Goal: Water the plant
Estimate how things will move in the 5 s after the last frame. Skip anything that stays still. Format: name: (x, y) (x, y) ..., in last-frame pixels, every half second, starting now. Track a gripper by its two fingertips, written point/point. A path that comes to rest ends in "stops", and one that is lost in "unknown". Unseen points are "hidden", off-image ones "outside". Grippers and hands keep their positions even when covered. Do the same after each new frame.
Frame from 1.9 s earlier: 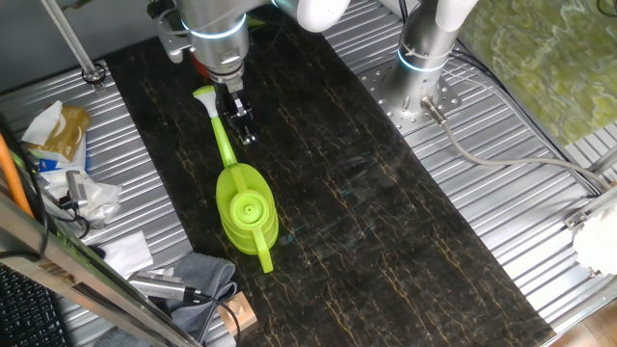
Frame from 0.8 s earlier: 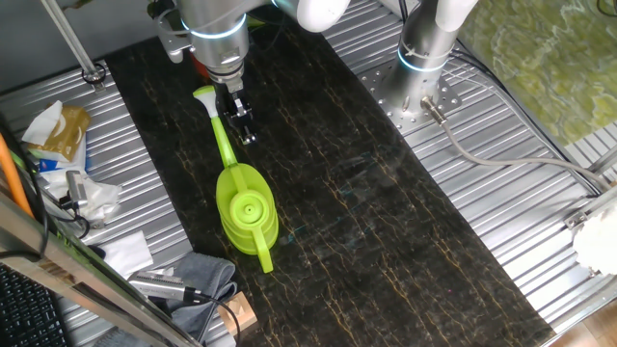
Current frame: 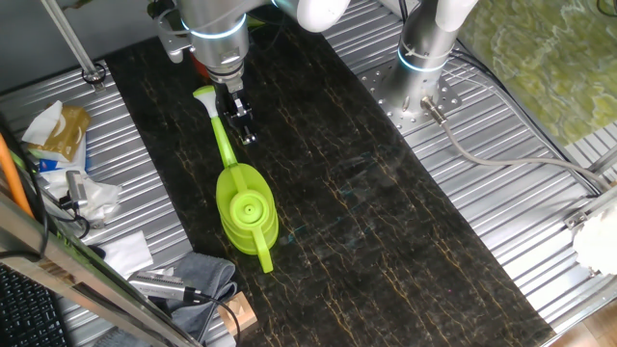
gripper: (247, 142)/(229, 111) (248, 138)/(229, 116) (241, 132)/(236, 127) (239, 129)/(239, 129) stops

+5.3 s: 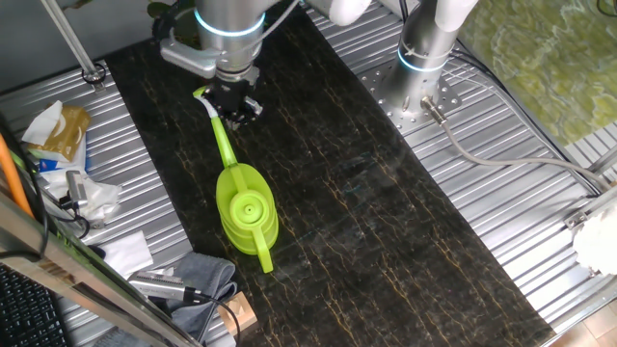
gripper: (235, 126)/(235, 126) (225, 132)/(225, 132) (215, 143)/(215, 143) (221, 153)/(221, 153) (223, 158)/(223, 158) (225, 166)/(225, 166) stops

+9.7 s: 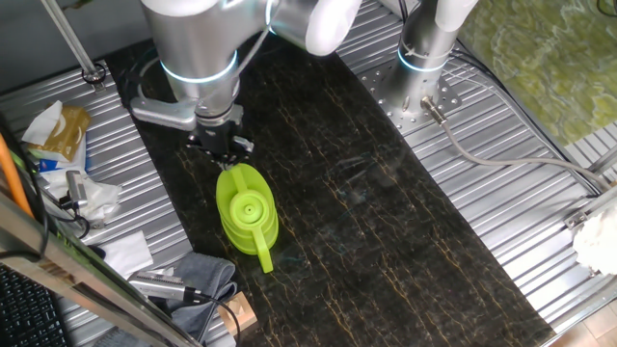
gripper: (227, 167)/(227, 167) (233, 179)/(233, 179) (237, 184)/(235, 184) (245, 182)/(230, 188) (258, 175)/(218, 188) (264, 174)/(218, 188) (264, 173)/(226, 185) (262, 178)/(226, 189) (261, 181)/(226, 192) (261, 186)/(227, 196) (263, 189)/(228, 200)

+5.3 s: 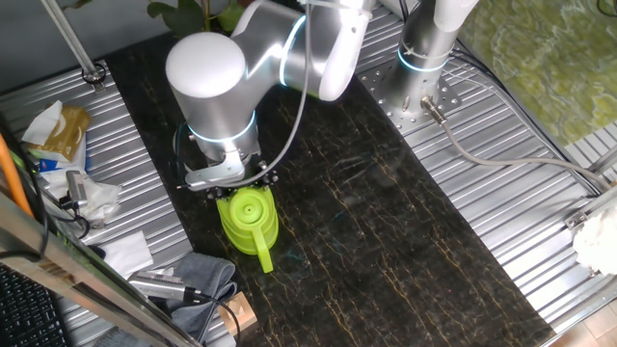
green watering can: (243, 197) (244, 198) (246, 198) (246, 199) (246, 199) (246, 199) (246, 196) (247, 194) (248, 191) (248, 187) (247, 182)
gripper: (263, 189)/(228, 199) (259, 191)/(233, 198) (253, 192)/(238, 196) (249, 193)/(242, 195) (249, 193)/(242, 195) (249, 193)/(242, 195) (248, 193)/(240, 195) (248, 189)/(241, 191) (250, 184)/(242, 186) (252, 177)/(243, 178) (249, 174)/(240, 175)

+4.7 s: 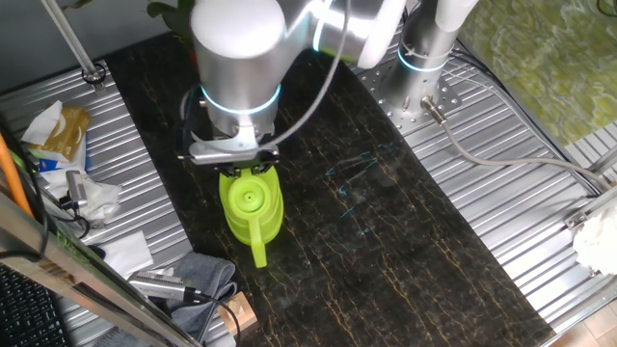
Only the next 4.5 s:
green watering can: (249, 185) (246, 179) (244, 173) (244, 164) (244, 157) (246, 147) (249, 141) (249, 136) (245, 132) (237, 126)
gripper: (251, 176)/(242, 177) (248, 170)/(239, 171) (246, 165)/(237, 165) (245, 155)/(236, 156) (244, 148)/(236, 149) (247, 140)/(238, 141) (248, 134)/(240, 135) (250, 126)/(241, 128) (243, 122)/(235, 124) (237, 118)/(229, 119)

